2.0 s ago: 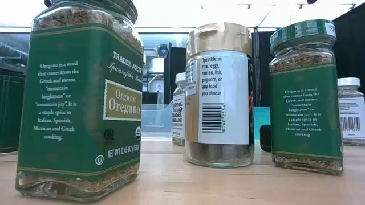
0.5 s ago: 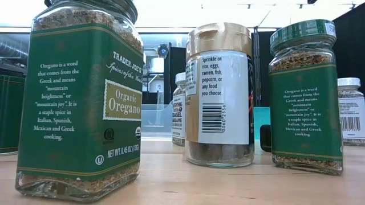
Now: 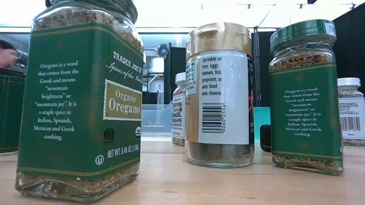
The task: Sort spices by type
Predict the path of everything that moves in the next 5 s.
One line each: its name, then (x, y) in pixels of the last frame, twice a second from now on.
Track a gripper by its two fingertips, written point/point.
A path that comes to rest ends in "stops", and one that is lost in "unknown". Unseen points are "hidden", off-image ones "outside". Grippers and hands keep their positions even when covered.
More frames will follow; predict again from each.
robot's left gripper: outside outside outside outside outside (78, 7)/(78, 7) (94, 37)/(94, 37) (99, 29)/(99, 29) outside (108, 6)/outside (96, 38)/(82, 12)
robot's right gripper: outside outside outside outside outside outside (310, 5)/(307, 12) (305, 14)/(301, 21) (305, 13)/(301, 20) (305, 32)/(297, 46) (300, 33)/(291, 55)

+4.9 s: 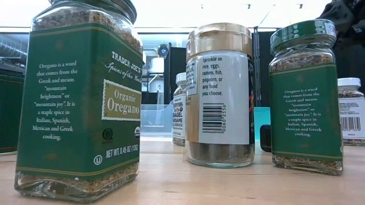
robot's left gripper: (95, 34)/(81, 7) (103, 60)/(88, 36) (111, 59)/(100, 40) (109, 76)/(93, 60) (112, 74)/(99, 59) (114, 72)/(99, 57) (105, 84)/(90, 73) (112, 93)/(98, 84) (110, 95)/(101, 88) (106, 65)/(105, 57) (104, 23)/(115, 17)
robot's right gripper: (300, 33)/(292, 53) (297, 35)/(290, 57) (296, 37)/(290, 57) (296, 40)/(291, 60) (296, 41)/(291, 61) (296, 41)/(291, 62) (297, 42)/(291, 62) (297, 42)/(291, 62) (296, 42)/(292, 62) (296, 43)/(292, 62) (297, 46)/(293, 64)

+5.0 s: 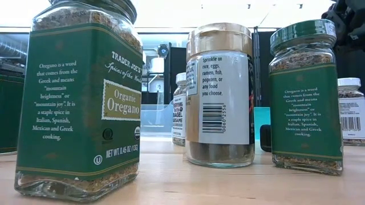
robot's left gripper: (104, 23)/(115, 17) (79, 34)/(94, 34) (86, 71)/(100, 71) (93, 86)/(107, 86) (94, 102)/(108, 103) (88, 104)/(107, 105) (102, 95)/(119, 94) (122, 63)/(135, 59) (135, 46)/(147, 40) stops
robot's right gripper: (297, 46)/(293, 64) (298, 50)/(294, 67) (297, 50)/(294, 67) (297, 50)/(294, 67) (297, 49)/(294, 67) (297, 49)/(294, 67) (296, 37)/(290, 55) (306, 35)/(297, 50) (326, 62)/(314, 74) (339, 68)/(326, 79) (345, 83)/(330, 91)

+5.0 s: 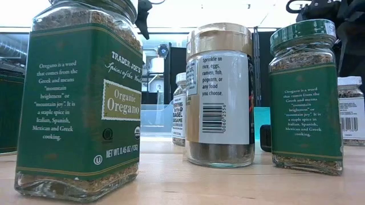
white-capped seasoning jar: (350, 111) (349, 112) (349, 112) (348, 112) (346, 112) hidden (273, 75) (267, 96) (263, 114) (260, 119) (257, 120)
robot's right gripper: (345, 83)/(330, 91) (338, 67)/(323, 78) (350, 77)/(331, 85) (351, 95)/(329, 97) (345, 104)/(333, 104) (318, 81)/(314, 84) (284, 67)/(290, 67) (268, 89)/(276, 88) (261, 111)/(269, 110) (254, 107)/(268, 105) (248, 67)/(253, 67)

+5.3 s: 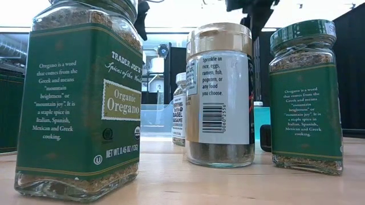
green-capped spice jar: (294, 138) (294, 138) (294, 138) (294, 138) (294, 138) (294, 138) (294, 138) (294, 138) (293, 138) (288, 134) (280, 112)
robot's left gripper: (136, 45)/(145, 40) (137, 45)/(145, 39) (146, 38)/(149, 30) outside (118, 15)/outside (119, 18)/outside (120, 21)/(121, 0) (120, 21)/(121, 1) (119, 24)/(121, 5) stops
robot's right gripper: (256, 42)/(249, 49) outside/(258, 14) (289, 15)/(263, 39) (316, 48)/(280, 68) (305, 58)/(263, 71) (333, 103)/(279, 107) (340, 123)/(277, 119) (328, 133)/(266, 126) (324, 147)/(268, 137) (309, 144)/(276, 140) (281, 114)/(264, 116)

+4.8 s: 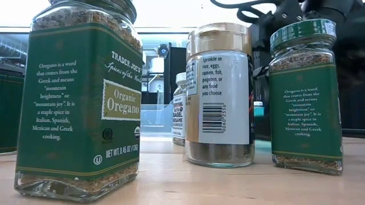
green-capped spice jar: (285, 129) (274, 88) (261, 68) (244, 69) (241, 67) hidden hidden hidden hidden hidden hidden
robot's left gripper: (120, 23)/(121, 5) (120, 22)/(121, 3) (123, 18)/outside (122, 19)/(126, 1) (141, 17)/(146, 0) (187, 19)/outside (205, 36)/(208, 8) (218, 42)/(223, 14) (216, 51)/(223, 26) (217, 51)/(225, 26) (216, 54)/(225, 30)
robot's right gripper: (291, 133)/(267, 130) (267, 85)/(259, 92) (242, 60)/(254, 67) (234, 64)/(250, 70) (233, 54)/(249, 61) (230, 34)/(245, 43) (228, 35)/(242, 42) (228, 39)/(242, 45) (227, 43)/(241, 48) (225, 50)/(239, 55) (222, 54)/(235, 58)

